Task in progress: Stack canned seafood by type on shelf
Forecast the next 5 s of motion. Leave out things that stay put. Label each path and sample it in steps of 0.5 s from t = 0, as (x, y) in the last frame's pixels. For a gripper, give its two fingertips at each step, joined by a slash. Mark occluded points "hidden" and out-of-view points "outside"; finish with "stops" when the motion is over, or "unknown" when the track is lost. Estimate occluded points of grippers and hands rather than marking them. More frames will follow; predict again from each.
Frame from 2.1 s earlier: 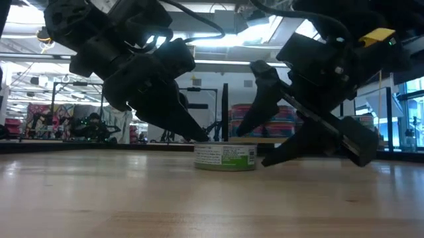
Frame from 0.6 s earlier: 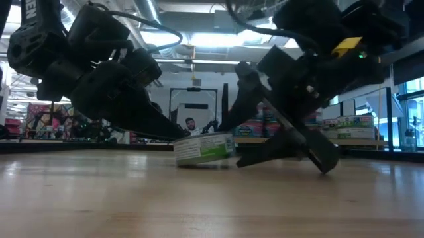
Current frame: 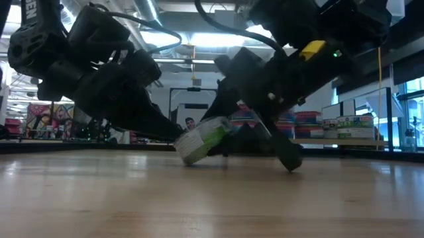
green and white tuna can: (203, 141) (235, 112) (308, 76) (319, 100) (325, 117) (325, 126) (324, 131) stops
robot's left gripper: (181, 147)/(177, 145) (181, 130)/(178, 125) (177, 136)/(176, 132) (178, 135)/(177, 131) (178, 135)/(177, 131) (178, 135)/(177, 131) (177, 136)/(177, 131) (177, 136)/(177, 131) (182, 127)/(182, 120) (199, 99)/(197, 89) (196, 88)/(192, 73)
robot's right gripper: (207, 148)/(196, 124) (231, 110)/(226, 99) (303, 72)/(300, 66) (327, 98)/(326, 92) (322, 117)/(322, 111) (321, 125)/(322, 117) (311, 124)/(313, 114) (308, 107)/(307, 105) (393, 72)/(365, 92) outside outside

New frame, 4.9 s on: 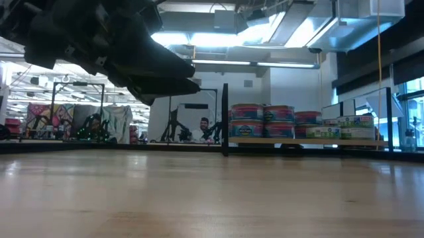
robot's left gripper: (197, 89)/(193, 74) (195, 89)/(191, 73) (196, 89)/(192, 74) (196, 89)/(193, 74) (196, 90)/(195, 75) (197, 89)/(195, 74) (200, 84)/(199, 70) (247, 73)/(253, 61) (297, 118)/(312, 112) (296, 135)/(310, 133) (294, 142)/(308, 141)
robot's right gripper: outside outside outside outside (387, 143)/(386, 143) (303, 131)/(303, 131) (313, 90)/(313, 90) (396, 86)/(396, 86) (374, 96)/(372, 97) (375, 95)/(355, 105) (377, 95)/(354, 106)

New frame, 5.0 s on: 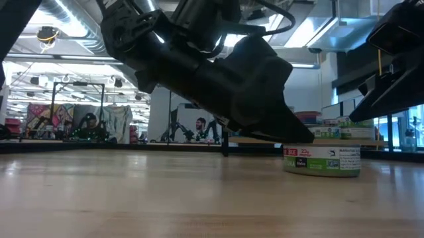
green and white tuna can: (322, 161) (320, 161) (315, 158) (309, 154) (308, 153) (306, 152) (305, 151) (310, 123) (315, 93) (319, 89) (323, 103)
robot's left gripper: (294, 142)/(308, 141) (291, 140)/(304, 141) (274, 149)/(285, 149) (274, 151)/(285, 152) (269, 157)/(278, 158) (269, 155)/(278, 156) (270, 153)/(279, 153) (268, 144)/(277, 143) (217, 108)/(218, 107) (196, 111)/(198, 111) (197, 111)/(198, 110)
robot's right gripper: (377, 95)/(354, 106) (375, 88)/(350, 99) (371, 87)/(339, 91) (353, 107)/(317, 102) (372, 136)/(314, 112) (340, 160)/(300, 123) (322, 162)/(292, 125) (314, 147)/(299, 127) (318, 89)/(312, 80) (320, 80)/(321, 74) (321, 102)/(323, 96)

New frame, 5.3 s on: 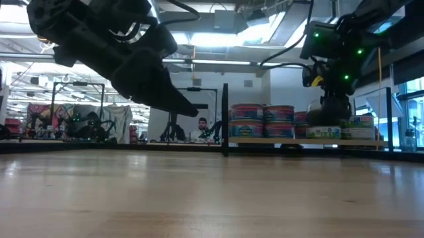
robot's left gripper: (195, 113)/(197, 113) (195, 115)/(195, 114) (195, 115)/(195, 114) (195, 115)/(195, 114) (195, 115)/(195, 113) (201, 85)/(198, 82) (164, 70)/(162, 66) (132, 60)/(131, 58) (118, 63)/(118, 63) (111, 55)/(111, 55) (109, 54)/(109, 54)
robot's right gripper: (322, 111)/(323, 104) (322, 120)/(322, 109) (321, 114)/(320, 103) (322, 111)/(322, 100) (319, 106)/(320, 99) (299, 66)/(296, 74) (323, 42)/(316, 49) (335, 34)/(334, 34) (346, 46)/(345, 47) (341, 48)/(339, 49) (340, 49)/(339, 50)

